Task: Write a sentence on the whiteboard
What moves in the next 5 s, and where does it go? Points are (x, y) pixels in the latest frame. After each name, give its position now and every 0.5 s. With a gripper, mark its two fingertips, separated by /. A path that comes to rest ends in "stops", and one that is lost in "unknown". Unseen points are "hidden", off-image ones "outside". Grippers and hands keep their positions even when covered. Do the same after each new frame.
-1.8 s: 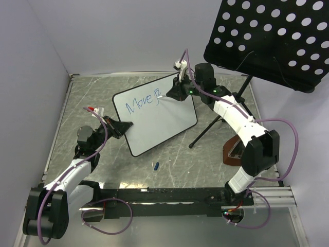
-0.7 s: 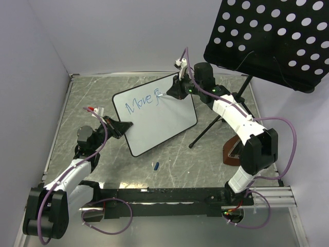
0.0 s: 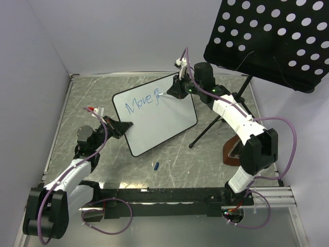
robot's right gripper: (168, 92)/(168, 91) (168, 92)/(168, 92) (167, 95)/(167, 95) (167, 94)/(168, 93) (169, 88)/(170, 88) (172, 87)/(173, 86) (171, 90)/(172, 89) stops

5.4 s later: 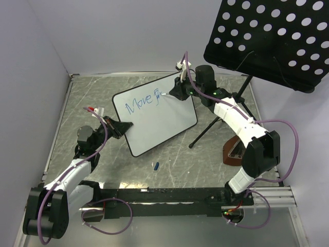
white marker with blue ink: (170, 94) (170, 93) (171, 92) (171, 92) (172, 93) (172, 91) (173, 88) (173, 89) (173, 89) (172, 90) (172, 93)
robot's right gripper: (170, 92)/(171, 91) (171, 92)/(172, 91) (172, 90)/(173, 89) (172, 90)/(173, 89) (172, 93)/(173, 92) (173, 89)/(174, 89) (173, 86)/(174, 86) (174, 88)/(175, 87) (173, 88)/(174, 88) (173, 89)/(173, 88) (173, 91)/(173, 91)

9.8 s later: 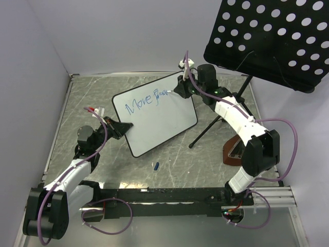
white marker with blue ink: (175, 91) (175, 89) (176, 88) (178, 85) (178, 84) (178, 87) (179, 90) stops
robot's right gripper: (175, 90)/(176, 89) (175, 88)/(176, 87) (177, 87)/(178, 86) (178, 84)/(179, 83) (179, 82)/(180, 82) (179, 86)/(180, 85) (180, 90)/(181, 90) (179, 88)/(180, 87) (178, 89)/(179, 88) stops

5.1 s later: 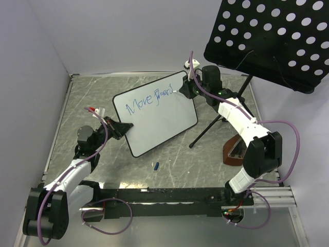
white marker with blue ink: (180, 91) (180, 91) (181, 92) (182, 91) (181, 97) (180, 103) (179, 108) (178, 112) (172, 118) (165, 121) (164, 120)
robot's right gripper: (180, 90)/(181, 89) (180, 89)/(181, 88) (182, 91)/(183, 90) (183, 89)/(184, 88) (182, 95)/(183, 94) (181, 101)/(182, 100) (180, 106)/(181, 105) (179, 110)/(179, 109) (173, 116)/(174, 115) (165, 120)/(165, 119) (164, 120)/(165, 118)

